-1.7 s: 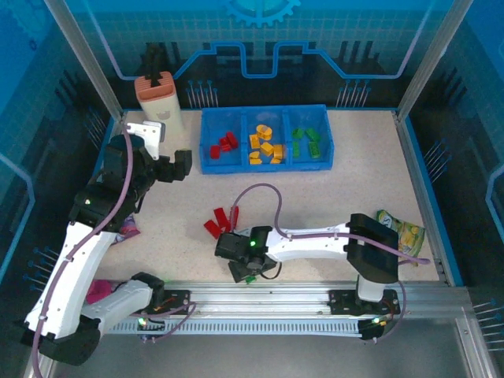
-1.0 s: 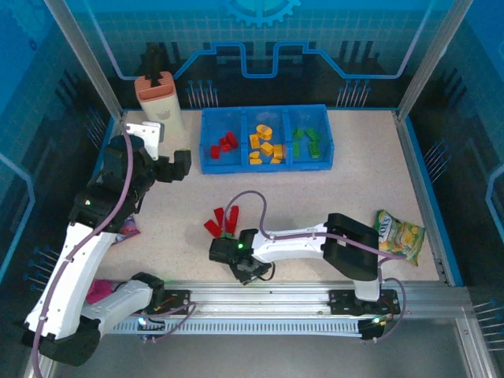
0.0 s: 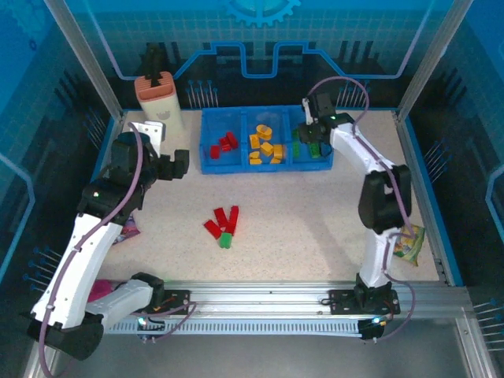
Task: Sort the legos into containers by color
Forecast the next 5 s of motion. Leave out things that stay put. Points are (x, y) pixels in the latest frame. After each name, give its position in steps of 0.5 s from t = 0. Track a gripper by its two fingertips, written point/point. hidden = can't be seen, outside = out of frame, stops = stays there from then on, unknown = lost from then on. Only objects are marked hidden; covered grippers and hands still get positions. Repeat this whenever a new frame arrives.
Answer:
green lego block: (225, 240) (225, 240) (225, 240) (225, 240) hidden hidden hidden hidden (306, 139) stops
robot's left gripper: (145, 148)/(180, 152) (144, 147)/(180, 151) (145, 148)/(180, 151) (150, 161)/(184, 164) (143, 162)/(177, 165) (146, 162)/(180, 165) (159, 177)/(190, 178) (188, 208)/(217, 206) (210, 232)/(236, 230) (224, 234)/(246, 230) (228, 231)/(248, 228)
robot's right gripper: (304, 135)/(312, 134) (298, 145)/(310, 142) (287, 154)/(307, 151) (229, 231)/(252, 230) (215, 243)/(233, 241) (228, 243)/(237, 241) (280, 207)/(289, 204) (310, 142)/(318, 141) (298, 132)/(309, 130) (297, 130)/(310, 127) (295, 123)/(309, 122)

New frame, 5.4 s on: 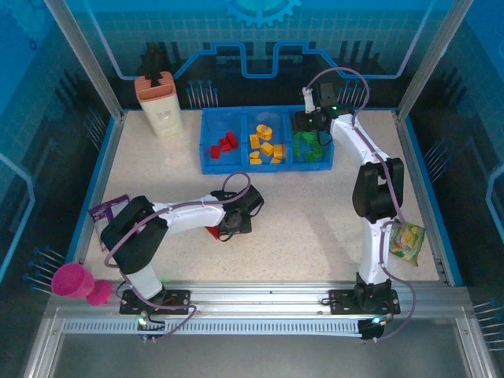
long red lego brick: hidden hidden (234, 213) (234, 213) (234, 213) (234, 213) hidden hidden (236, 212) (226, 179) hidden
long red lego brick: hidden hidden (221, 217) (221, 217) (221, 217) (221, 217) hidden hidden (207, 213) stops
robot's left gripper: (230, 228)/(243, 227) (231, 230)/(239, 230) (224, 166)/(233, 166) (220, 131)/(228, 132) (215, 132)/(228, 134) (219, 170)/(234, 172) (229, 215)/(244, 215) (228, 217)/(243, 216) (233, 212)/(242, 212) (221, 177)/(228, 176) (219, 128)/(225, 127)
robot's right gripper: (295, 124)/(309, 123) (300, 126)/(316, 124) (313, 151)/(331, 149) (304, 170)/(323, 167) (303, 169)/(323, 166) (304, 168)/(323, 165) (302, 169)/(322, 165) (301, 170)/(321, 166) (300, 172)/(319, 168) (300, 172)/(319, 168) (297, 168)/(316, 163)

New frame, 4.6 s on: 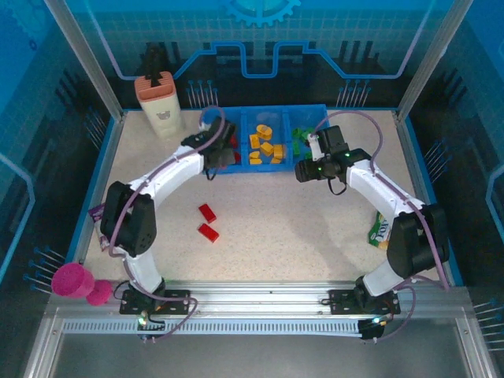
long red lego brick: (222, 159) hidden hidden (213, 142) (213, 142) (213, 142) (213, 142) (213, 142) hidden hidden hidden
long red lego brick: (207, 213) (207, 213) (207, 213) (207, 213) (207, 213) (207, 213) (208, 209) (211, 203) hidden (224, 159) (220, 159)
robot's left gripper: (217, 159)/(223, 157) (219, 128)/(225, 127) (212, 134)/(221, 132) (206, 134)/(218, 132) (191, 196)/(205, 191) (196, 206)/(212, 200) (202, 215)/(212, 211) (212, 186)/(220, 183) (219, 152)/(226, 150) (218, 153)/(229, 149) (207, 147)/(223, 142)
robot's right gripper: (300, 172)/(319, 168) (297, 168)/(316, 163) (297, 169)/(315, 164) (293, 171)/(311, 166) (292, 170)/(310, 164) (288, 172)/(306, 166) (288, 174)/(306, 167) (290, 174)/(309, 167) stops

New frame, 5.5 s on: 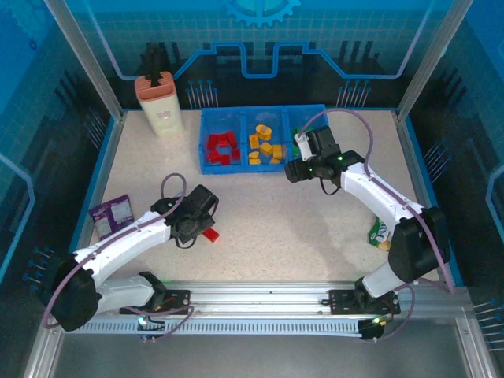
long red lego brick: (208, 232) (208, 232) (207, 234) hidden hidden (232, 141) (235, 138) stops
robot's left gripper: (189, 231)/(204, 221) (202, 236)/(217, 225) (206, 238)/(213, 233) (226, 191)/(233, 189) (224, 145)/(231, 143) (224, 133)/(231, 131) (218, 133)/(232, 129) (159, 141)/(188, 136) (155, 189)/(181, 185) (165, 172)/(191, 172) (165, 174)/(191, 174)
robot's right gripper: (290, 170)/(309, 163) (287, 172)/(306, 164) (288, 173)/(307, 165) (289, 174)/(308, 166) (286, 175)/(311, 164) (289, 174)/(315, 164) (292, 171)/(319, 161) (301, 168)/(329, 158) (297, 166)/(325, 152) (298, 180)/(325, 166) (325, 185)/(351, 179)

